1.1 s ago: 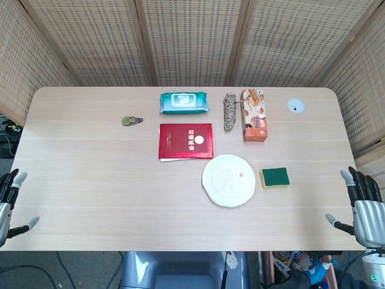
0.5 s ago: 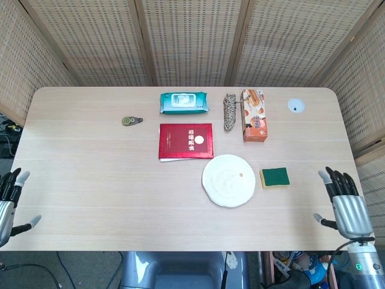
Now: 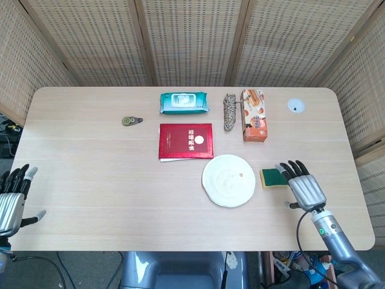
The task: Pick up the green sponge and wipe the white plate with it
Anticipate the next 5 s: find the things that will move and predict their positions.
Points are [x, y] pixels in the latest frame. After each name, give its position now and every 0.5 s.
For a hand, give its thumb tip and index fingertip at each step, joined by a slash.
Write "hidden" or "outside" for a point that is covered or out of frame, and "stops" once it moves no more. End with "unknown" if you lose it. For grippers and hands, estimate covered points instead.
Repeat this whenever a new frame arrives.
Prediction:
green and yellow sponge: [275, 178] [275, 178] [275, 179] [269, 175] [247, 172] [254, 166] [255, 167] [252, 170] [251, 171] [249, 173] [251, 165]
right robot hand: [286, 203]/[276, 166] [284, 196]/[273, 163] [280, 192]/[271, 167] [273, 184]/[266, 163] [253, 182]/[241, 160] [258, 175]/[247, 155] [258, 177]/[249, 158] [255, 181]/[245, 162] [254, 183]/[244, 163] [252, 184]/[243, 165] [253, 176]/[244, 157]

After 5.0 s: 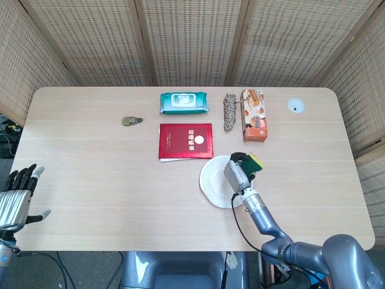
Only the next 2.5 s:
green and yellow sponge: [251, 165] [245, 172] [246, 174] [247, 175] [264, 164] [265, 165]
right robot hand: [253, 176]/[244, 157] [248, 183]/[239, 164] [250, 184]/[240, 166] [249, 184]/[241, 166] [267, 173]/[260, 153] [267, 176]/[259, 152]

